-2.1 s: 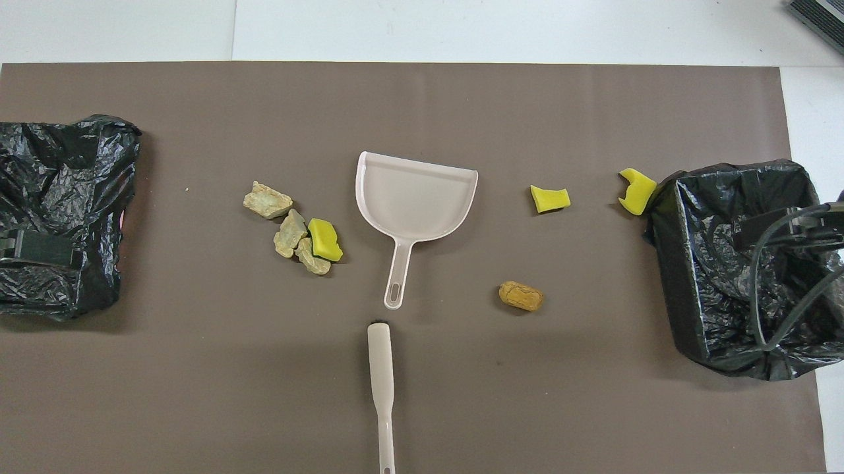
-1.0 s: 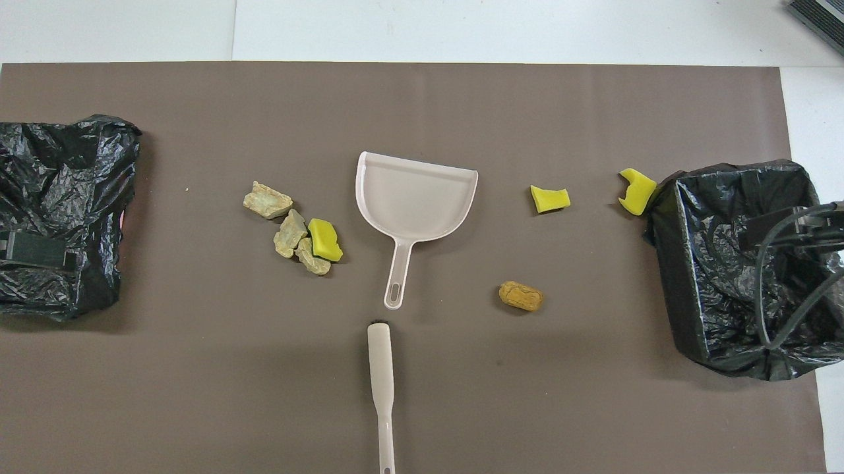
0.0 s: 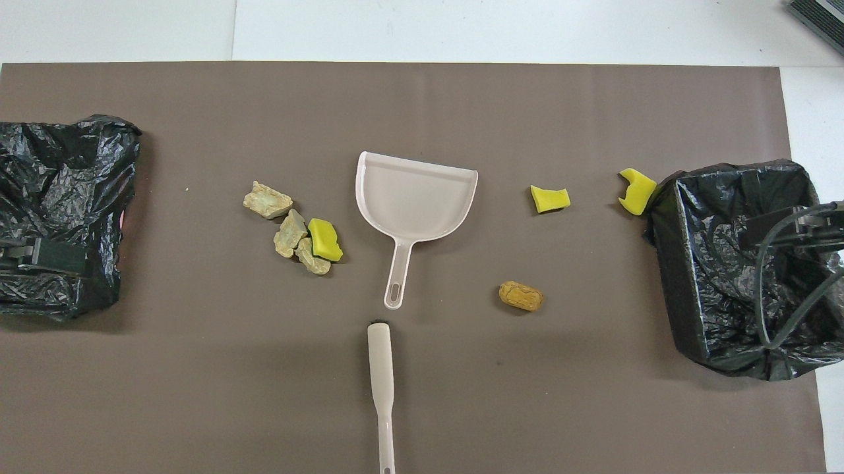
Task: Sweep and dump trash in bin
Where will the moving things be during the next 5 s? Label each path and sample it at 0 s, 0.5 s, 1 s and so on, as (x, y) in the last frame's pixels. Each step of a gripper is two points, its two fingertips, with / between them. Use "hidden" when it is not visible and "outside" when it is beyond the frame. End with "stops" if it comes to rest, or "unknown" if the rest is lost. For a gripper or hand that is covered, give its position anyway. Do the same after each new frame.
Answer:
robot's left gripper: (86, 272)/(12, 274) (111, 281)/(40, 282) (174, 307)/(107, 306) (238, 332)/(172, 333) (257, 327)/(192, 328) (288, 277)/(226, 277) (317, 223)/(256, 222) (363, 215)/(306, 211) (377, 237)/(321, 232) (385, 336)/(330, 331) (395, 410)/(341, 406)
robot's right gripper: (819, 243)/(746, 240) (819, 243)/(746, 240) (819, 243)/(746, 240) (818, 243)/(745, 240) (818, 251)/(746, 249) (798, 244)/(727, 244) (709, 215)/(647, 220) (706, 206)/(645, 210) (704, 209)/(643, 214) (695, 223)/(635, 229) (684, 240)/(625, 247)

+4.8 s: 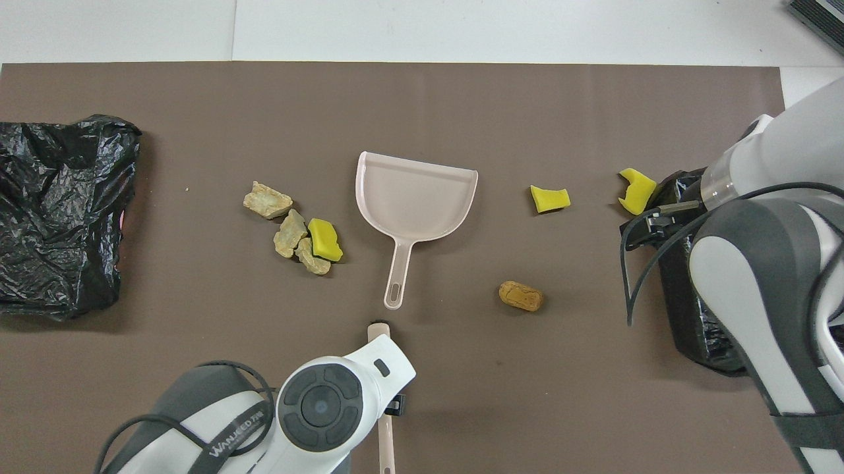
beige hand brush: (382, 398) (382, 398) (382, 398) (382, 398) (383, 398) (385, 397) (303, 368) (225, 307) (177, 239) (173, 215) (181, 206)
robot's left gripper: (383, 396)/(328, 391) (405, 434)/(353, 430) (416, 443)/(366, 438) (417, 446)/(368, 441) (409, 445)/(371, 442) (390, 440)/(375, 438) (333, 426)/(317, 426) (231, 365)/(214, 365) (163, 286)/(146, 282) (162, 257)/(147, 252) (169, 250)/(153, 245)
robot's right gripper: (688, 236)/(628, 242) (682, 241)/(624, 248) (682, 242)/(624, 249) (682, 242)/(623, 249) (682, 242)/(623, 249) (682, 242)/(623, 249) (671, 238)/(612, 244) (574, 233)/(519, 231) (463, 253)/(414, 243) (427, 271)/(380, 260) (416, 268)/(399, 266)

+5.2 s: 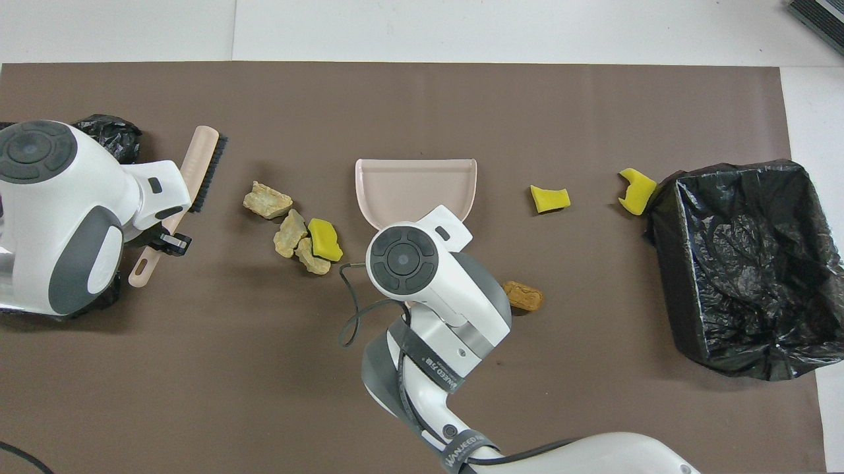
beige dustpan: (417, 213) (436, 199) (461, 218) (464, 230) (455, 239) (450, 247) stops
beige hand brush: (181, 203) (178, 189) (195, 209) (224, 240) (260, 268) (305, 284) (359, 295) (342, 290) (304, 292) (334, 344) (369, 337)
tan bread chunk: (268, 200) (268, 200) (268, 200) (276, 203) (300, 211) (342, 225) (405, 234) (439, 236) stops
tan bread chunk: (290, 233) (290, 233) (290, 233) (291, 234) (304, 240) (345, 252) (393, 263) (412, 268) stops
tan bread chunk: (313, 257) (313, 257) (313, 257) (312, 260) (315, 270) (336, 285) (369, 288) hidden (373, 252) stops
yellow sponge piece: (324, 240) (324, 240) (324, 240) (326, 242) (335, 255) (362, 284) (389, 301) (389, 300) (382, 299) (384, 299) (391, 292)
robot's left gripper: (168, 245)/(153, 240) (172, 233)/(156, 229) (192, 247)/(177, 245) (224, 279)/(210, 277) (256, 305)/(241, 304) (303, 319)/(289, 318) (368, 332)/(355, 332) (377, 326)/(362, 326) (307, 336)/(292, 338) (348, 381)/(334, 384) (390, 373)/(376, 377)
robot's right gripper: (425, 264)/(409, 263) (492, 248)/(476, 257) (541, 233)/(534, 249) (530, 230)/(528, 247) (525, 233)/(522, 250) (518, 239)/(516, 255) (509, 243)/(509, 259) stops

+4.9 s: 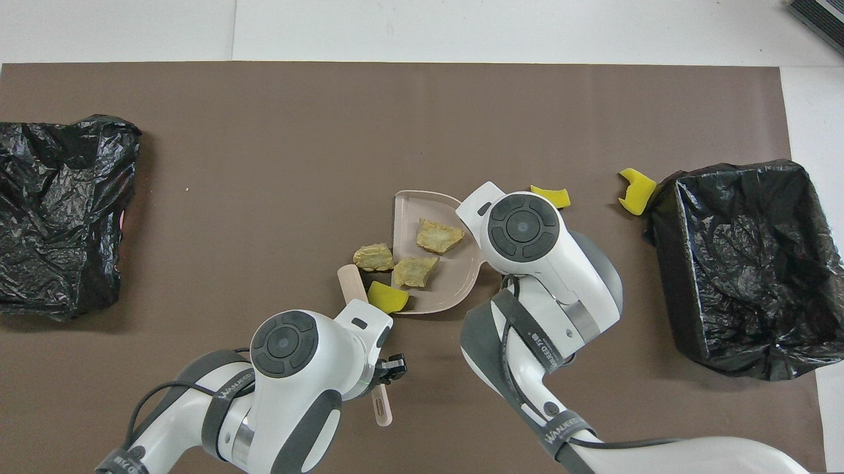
beige dustpan: (448, 252) (448, 252) (448, 252) (448, 252) (448, 252) (445, 250) (444, 244) (443, 237) (474, 212) (538, 188) (652, 198)
beige hand brush: (365, 342) (383, 312) (365, 294) (362, 294) (385, 308) (403, 317) (391, 303) (376, 286) (322, 280) (301, 298) (350, 339)
tan bread chunk: (439, 236) (441, 231) (441, 231) (441, 232) (441, 232) (440, 231) (440, 225) (440, 218) (473, 192) (536, 169) (642, 175)
tan bread chunk: (415, 271) (429, 257) (432, 261) (435, 267) (442, 272) (449, 268) (449, 261) (448, 255) (479, 232) (543, 210) (655, 218)
tan bread chunk: (373, 257) (388, 240) (390, 241) (394, 249) (405, 256) (417, 259) (415, 253) (411, 246) (437, 221) (500, 198) (612, 209)
yellow sponge piece: (388, 298) (407, 269) (399, 272) (401, 281) (419, 288) (436, 289) (433, 283) (428, 278) (456, 255) (520, 233) (634, 245)
robot's left gripper: (384, 377)/(370, 381) (410, 339)/(397, 344) (392, 335)/(378, 339) (372, 322)/(358, 326) (391, 337)/(378, 339) (420, 353)/(406, 355) (414, 346)/(400, 348) (398, 323)/(382, 326) (324, 321)/(307, 325) (318, 348)/(302, 351) (386, 389)/(371, 391)
robot's right gripper: (509, 243)/(508, 260) (509, 243)/(508, 260) (509, 243)/(509, 260) (509, 243)/(509, 260) (509, 243)/(509, 260) (508, 242)/(508, 259) (505, 241)/(503, 257) (507, 237)/(505, 253) (554, 208)/(551, 225) (648, 181)/(645, 198) (744, 189)/(744, 208)

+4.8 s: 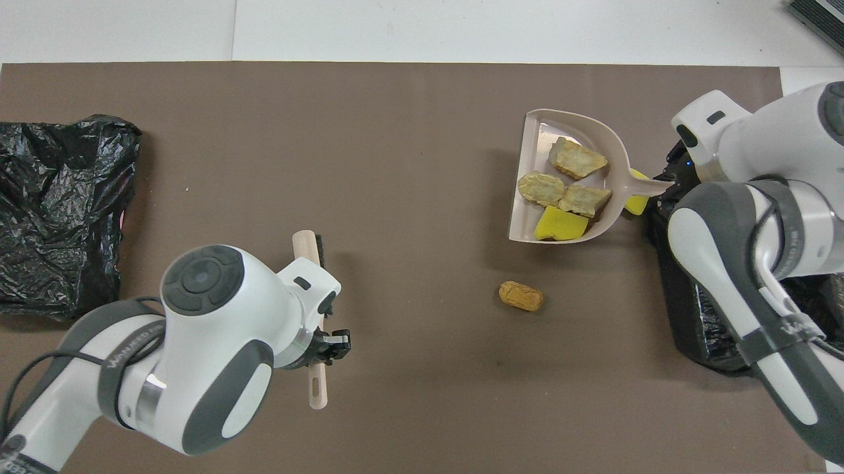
beige dustpan: (580, 178) (724, 221) (812, 269) (819, 271) (835, 266) (843, 259) (843, 238) (843, 231) (777, 225) (669, 202) (554, 175)
beige hand brush: (313, 316) (382, 359) (388, 366) stops
tan bread chunk: (576, 158) (709, 195) (801, 237) (789, 241) (733, 246) (702, 247) (702, 245) (702, 245) hidden hidden hidden
tan bread chunk: (584, 200) (727, 239) (823, 280) (800, 277) (753, 308) (728, 325) (728, 325) (728, 325) (728, 325) hidden hidden
tan bread chunk: (542, 188) (682, 232) (769, 274) (712, 274) (710, 279) (709, 282) (709, 282) (709, 282) hidden hidden hidden
yellow sponge piece: (561, 224) (708, 268) (808, 314) (805, 312) (820, 305) (834, 294) (816, 276) (779, 271) hidden hidden (779, 273)
robot's left gripper: (357, 371)/(342, 373) (399, 393)/(385, 396) (404, 401)/(389, 404) (402, 405)/(387, 407) (401, 406)/(386, 408) (400, 405)/(386, 407) (400, 402)/(386, 404) (401, 400)/(381, 403) (412, 394)/(365, 402) (396, 352)/(346, 365) (358, 312)/(304, 329)
robot's right gripper: (693, 184)/(691, 201) (814, 207)/(816, 226) outside outside outside outside outside outside outside (734, 235)/(721, 253) (601, 236)/(583, 244)

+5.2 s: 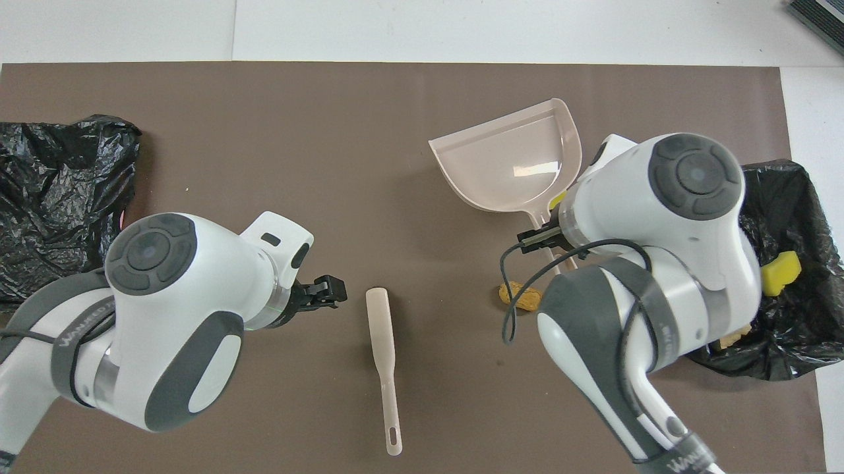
beige dustpan: (512, 166) (432, 183) (399, 184) stops
robot's left gripper: (334, 299)/(279, 316) (272, 263)/(215, 279) (212, 247)/(150, 257) (151, 231)/(84, 238) (133, 198)/(64, 205) (151, 181)/(83, 186) (184, 185)/(116, 186) (184, 185)/(117, 186) (311, 183)/(251, 189) (396, 206)/(344, 207) (419, 235)/(369, 234)
robot's right gripper: (554, 233)/(536, 239) (453, 241)/(436, 243) (412, 229)/(389, 229) (434, 227)/(380, 228) (442, 291)/(386, 293) (432, 352)/(376, 354) (463, 332)/(406, 334) (498, 317)/(439, 322) (498, 319)/(440, 323) (494, 322)/(437, 325) (502, 333)/(446, 336)

